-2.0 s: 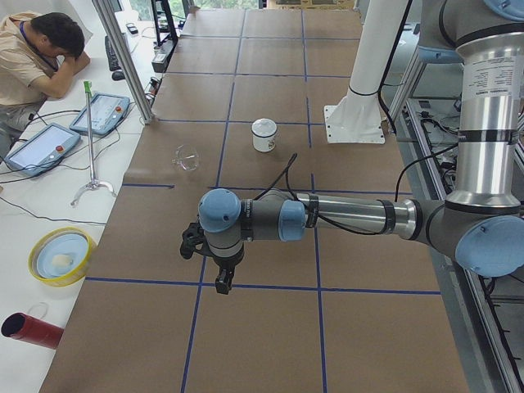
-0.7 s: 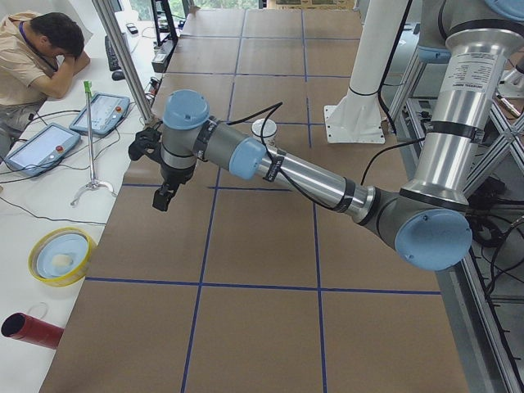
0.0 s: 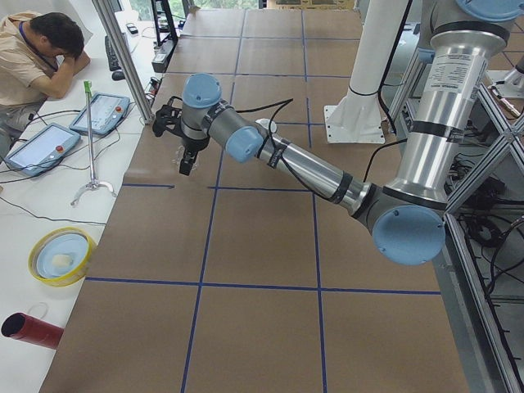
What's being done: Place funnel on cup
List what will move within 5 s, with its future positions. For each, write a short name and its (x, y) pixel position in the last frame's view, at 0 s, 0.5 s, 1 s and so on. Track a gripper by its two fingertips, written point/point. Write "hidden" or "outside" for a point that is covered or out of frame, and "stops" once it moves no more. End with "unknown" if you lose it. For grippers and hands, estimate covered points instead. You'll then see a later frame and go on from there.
white round lid: (264, 126) (264, 126) (264, 126) (264, 126) (264, 126) (264, 126) (264, 126) (264, 127) (264, 124) (266, 130) (269, 141)
robot's left gripper: (212, 155)/(216, 133) (248, 124)/(245, 107) (262, 123)/(257, 109) (262, 127)/(257, 114) (264, 128)/(259, 114) (264, 128)/(260, 115) (263, 128)/(261, 121) (265, 127)/(263, 122) (265, 124)/(263, 119) (261, 120)/(260, 114) (267, 146)/(267, 139)

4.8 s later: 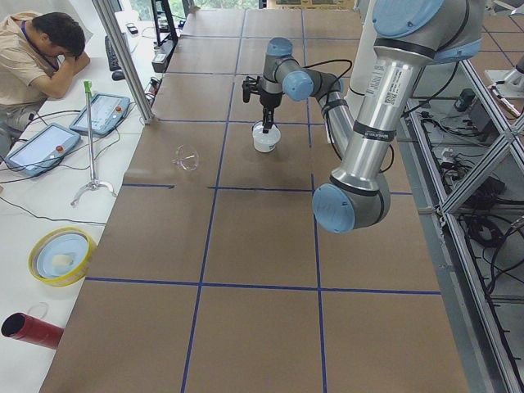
white round lid: (268, 134) (270, 149) (271, 164) (273, 174) stops
clear glass funnel: (187, 158) (187, 158) (187, 158) (187, 158) (187, 158) (187, 158) (187, 158) (187, 158) (187, 158) (187, 153) (189, 136)
robot's left gripper: (265, 133)/(265, 127) (268, 161)/(268, 154) (271, 174)/(271, 167) (272, 173)/(272, 167) (269, 167)/(268, 152) (238, 140)/(231, 121) (213, 136)/(199, 118) (194, 147)/(180, 131) (187, 157)/(172, 142) (182, 153)/(174, 145) (175, 142)/(175, 142)

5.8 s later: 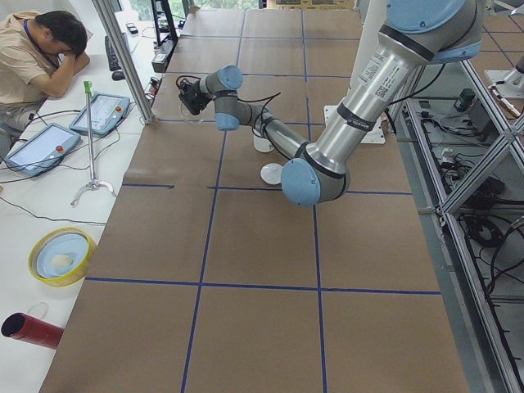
clear glass funnel: (191, 111) (214, 109) (237, 108) (258, 108) (263, 119) (265, 124) (266, 127) stops
robot's left gripper: (193, 91)/(192, 90) (224, 72)/(223, 71) (249, 88)/(249, 87) (254, 106)/(253, 105) (260, 113)/(260, 113) (263, 120)/(263, 119) (263, 121)/(263, 120) (263, 120)/(262, 119) (260, 120)/(260, 119) stops

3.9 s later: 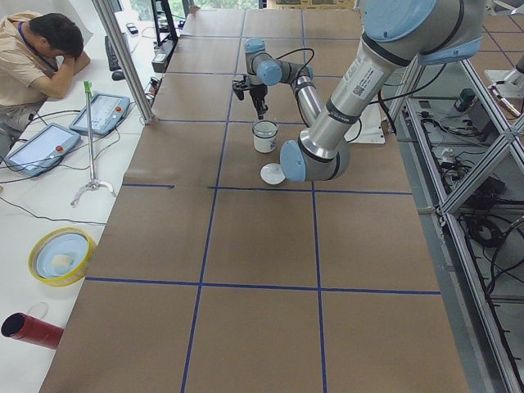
robot's left gripper: (261, 120)/(261, 119) (258, 120)/(258, 120) (257, 121)/(257, 121) (260, 123)/(255, 117) (250, 118)/(246, 103) (212, 152)/(216, 134) (192, 231)/(202, 206) (225, 298)/(233, 267) (234, 307)/(241, 275) stops

